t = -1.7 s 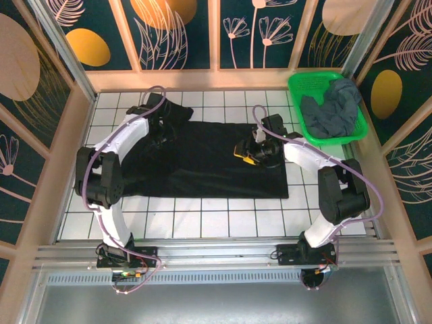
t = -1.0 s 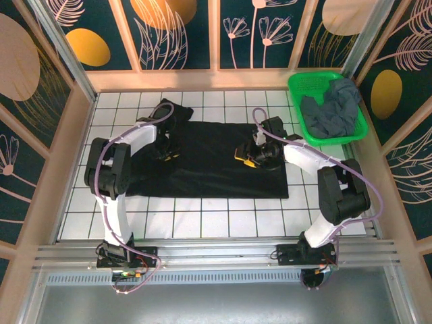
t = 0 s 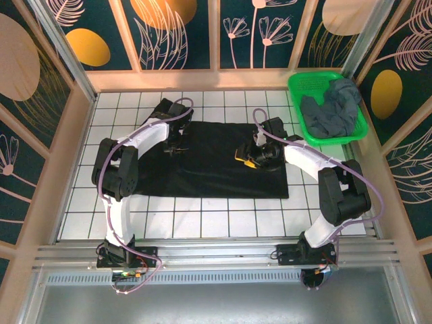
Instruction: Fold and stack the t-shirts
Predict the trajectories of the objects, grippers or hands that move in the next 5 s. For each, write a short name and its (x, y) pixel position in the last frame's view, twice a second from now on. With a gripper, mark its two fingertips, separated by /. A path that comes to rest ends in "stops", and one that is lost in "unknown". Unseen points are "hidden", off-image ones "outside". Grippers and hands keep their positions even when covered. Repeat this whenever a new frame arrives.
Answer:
black t-shirt: (198, 155) (198, 155) (197, 154) (196, 154) (194, 156) (192, 157) (189, 169) stops
left gripper: (181, 151)/(186, 149) (166, 150)/(170, 148) (150, 150)/(155, 147) (141, 155)/(145, 153) (139, 171)/(143, 168) (138, 187)/(142, 183) (132, 189)/(136, 184) (141, 135)/(148, 127) (148, 122)/(155, 115) (155, 118)/(159, 115) (158, 120)/(161, 118)
right gripper: (236, 158)/(246, 163) (233, 160)/(242, 165) (230, 162)/(238, 166) (232, 165)/(240, 169) (244, 172)/(250, 175) (257, 179)/(261, 182) (252, 181)/(258, 183) (253, 138)/(261, 144) (252, 127)/(261, 134) (255, 134)/(262, 139) (263, 134)/(268, 139)

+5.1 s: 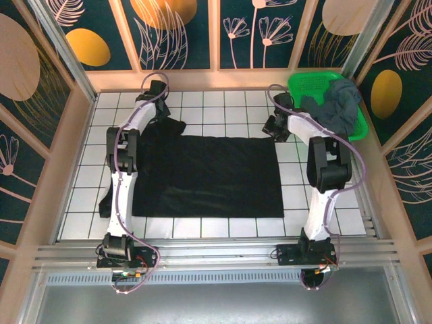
black t-shirt: (188, 171) (188, 171) (188, 171) (190, 173) (192, 178) (192, 185) (192, 188) (192, 189) (192, 190) (193, 187) (196, 156)
left gripper: (159, 120)/(161, 118) (156, 115)/(159, 113) (151, 117)/(154, 115) (144, 131)/(147, 129) (136, 157)/(139, 155) (128, 192)/(130, 190) (123, 207)/(126, 205) (122, 209)/(125, 206) (127, 185)/(132, 182) (124, 169)/(128, 166) (124, 142)/(128, 139)
right gripper: (265, 133)/(270, 138) (267, 136)/(270, 139) (267, 136)/(270, 139) (268, 137)/(271, 140) (270, 144)/(273, 147) (273, 161)/(276, 163) (274, 171)/(278, 174) (275, 177)/(278, 180) (266, 171)/(271, 174) (264, 168)/(268, 171) (261, 128)/(265, 131)

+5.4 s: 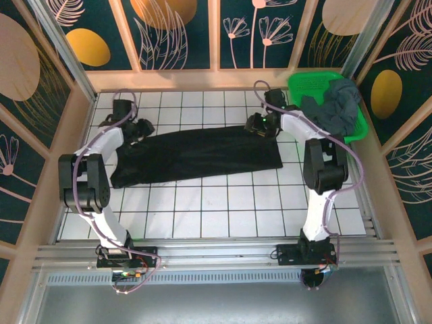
left gripper: (139, 142)/(147, 136) (152, 153)/(162, 147) (157, 159)/(165, 152) (169, 172)/(177, 166) (162, 175)/(173, 166) (141, 171)/(149, 164) (138, 176)/(145, 171) (138, 173)/(143, 169) (135, 163)/(140, 159) (136, 165)/(141, 160) (138, 170)/(145, 164)
right gripper: (247, 130)/(255, 134) (231, 137)/(242, 141) (228, 138)/(240, 142) (229, 140)/(240, 145) (228, 144)/(239, 149) (226, 148)/(237, 153) stops

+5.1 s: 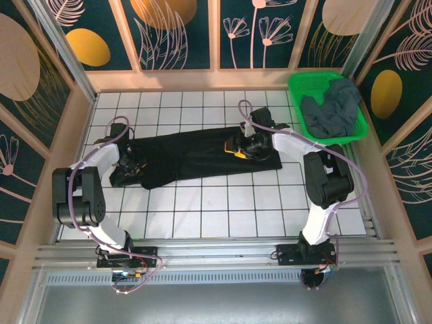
black t-shirt: (195, 157) (195, 156) (195, 156) (194, 156) (192, 156) (196, 154) (214, 155) (226, 157) stops
left gripper: (138, 171)/(145, 165) (137, 168)/(142, 164) (134, 158)/(138, 154) (131, 156)/(136, 153) (130, 153)/(135, 150) (146, 149)/(150, 145) (182, 131)/(186, 127) (201, 124)/(206, 119) (200, 135)/(206, 130) (182, 201)/(195, 198) (195, 227)/(209, 223)
right gripper: (225, 151)/(236, 155) (226, 152)/(236, 156) (226, 151)/(236, 155) (230, 149)/(239, 153) (243, 141)/(250, 145) (258, 138)/(263, 141) (254, 176)/(258, 178) (251, 200)/(258, 203) (253, 202)/(265, 207) (252, 216)/(268, 220) (249, 222)/(254, 225)

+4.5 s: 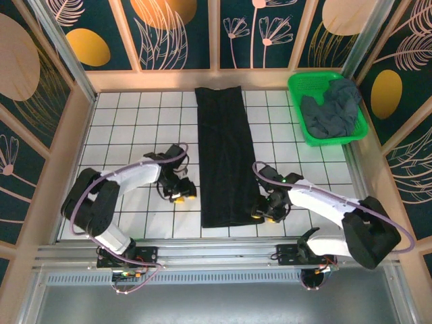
black t-shirt: (227, 158) (225, 159) (225, 161) (225, 141) (225, 134) (225, 133) (225, 133) (225, 132) (224, 140) (222, 132) (220, 121)
left gripper: (182, 201)/(195, 198) (195, 227)/(209, 223) (200, 227)/(204, 225) (203, 173)/(206, 171) (206, 141)/(209, 138) (205, 152)/(207, 149) (203, 163)/(206, 160) (202, 174)/(205, 171) (197, 179)/(200, 176) (195, 149)/(197, 146) (193, 106)/(197, 100)
right gripper: (252, 216)/(268, 220) (249, 222)/(254, 225) (250, 224)/(254, 226) (244, 168)/(247, 171) (243, 137)/(246, 140) (245, 147)/(248, 150) (246, 157)/(250, 160) (248, 167)/(251, 170) (249, 173)/(253, 176) (248, 146)/(251, 148) (244, 103)/(249, 107)

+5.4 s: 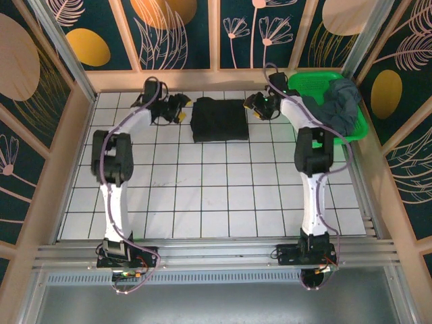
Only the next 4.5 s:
black t-shirt: (219, 120) (219, 120) (219, 120) (216, 117) (144, 117) (124, 118) stops
left gripper: (184, 117)/(190, 103) (214, 147)/(220, 132) (220, 146)/(222, 131) (218, 139)/(219, 133) (147, 136)/(148, 132) (126, 136)/(128, 131) (124, 132)/(128, 124) (113, 147)/(131, 133) (99, 173)/(133, 159) (102, 159)/(133, 149)
right gripper: (244, 105)/(255, 115) (259, 118)/(269, 129) (263, 136)/(272, 149) (266, 136)/(275, 149) (263, 127)/(273, 140) (248, 124)/(260, 136) (255, 119)/(269, 132) (285, 131)/(308, 143) (294, 155)/(330, 165) (293, 149)/(328, 159)

